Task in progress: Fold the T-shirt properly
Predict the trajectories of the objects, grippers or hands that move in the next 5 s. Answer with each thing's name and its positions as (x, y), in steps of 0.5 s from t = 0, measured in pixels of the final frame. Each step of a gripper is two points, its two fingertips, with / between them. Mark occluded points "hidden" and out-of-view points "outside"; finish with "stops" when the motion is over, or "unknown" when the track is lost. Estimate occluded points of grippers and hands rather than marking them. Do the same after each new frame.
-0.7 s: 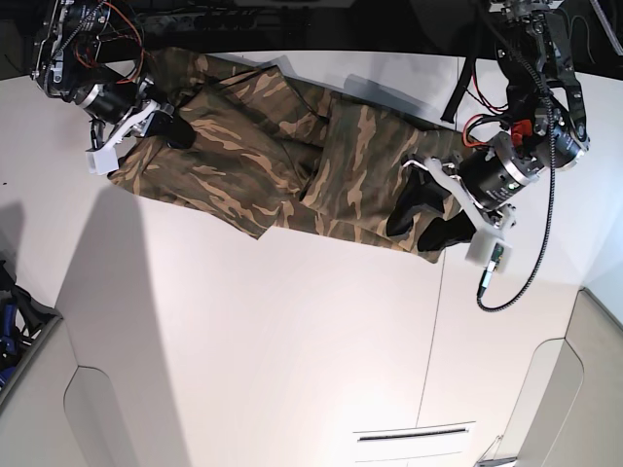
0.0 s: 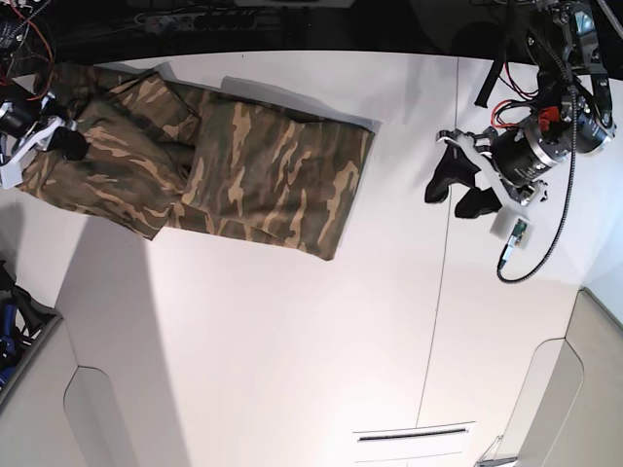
camouflage T-shirt: (195, 161) (172, 191) (169, 208) (196, 207) (223, 205) (233, 201) (231, 196) (229, 191) (260, 198) (294, 189) (302, 186)
robot's left gripper: (452, 216)/(421, 198) (420, 171)/(390, 155) (355, 146)/(327, 131) (341, 143)/(315, 127) (345, 142)/(318, 125) (337, 165)/(327, 157) (253, 138)/(243, 129) (254, 147)/(244, 141) (323, 201)/(313, 194) (346, 241)/(335, 235) (353, 266)/(342, 260)
robot's right gripper: (80, 156)/(77, 155) (37, 215)/(35, 215) (102, 246)/(99, 247) (264, 193)/(236, 221) (342, 181)/(315, 214) (239, 295)/(238, 296) (200, 323)/(199, 323) (205, 286)/(205, 286) (185, 237)/(184, 237) (241, 171)/(240, 172) (223, 179)/(222, 179)

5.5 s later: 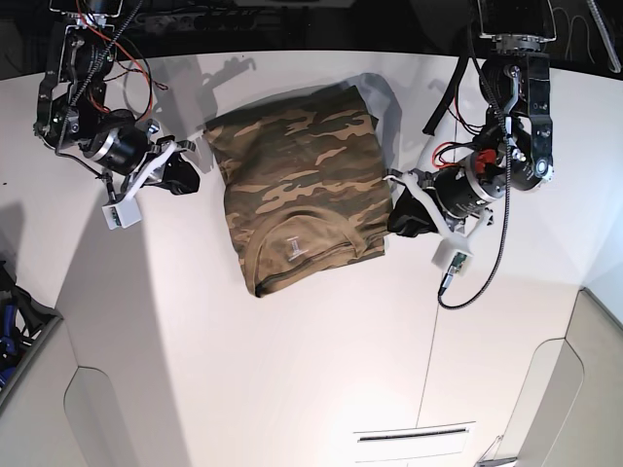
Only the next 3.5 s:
camouflage T-shirt: (301, 186) (301, 186) (300, 189) (295, 201) (297, 206) stops
robot's left gripper: (392, 236)/(381, 231) (391, 194)/(380, 190) (384, 194)/(374, 190) (356, 237)/(347, 233) (397, 243)/(386, 239) (449, 146)/(438, 141) (465, 3)/outside outside
robot's right gripper: (192, 189)/(191, 189) (196, 189)/(196, 189) (200, 188)/(199, 188) (237, 186)/(237, 186) (210, 189)/(209, 189) (168, 119)/(168, 119) (155, 2)/(154, 2) outside

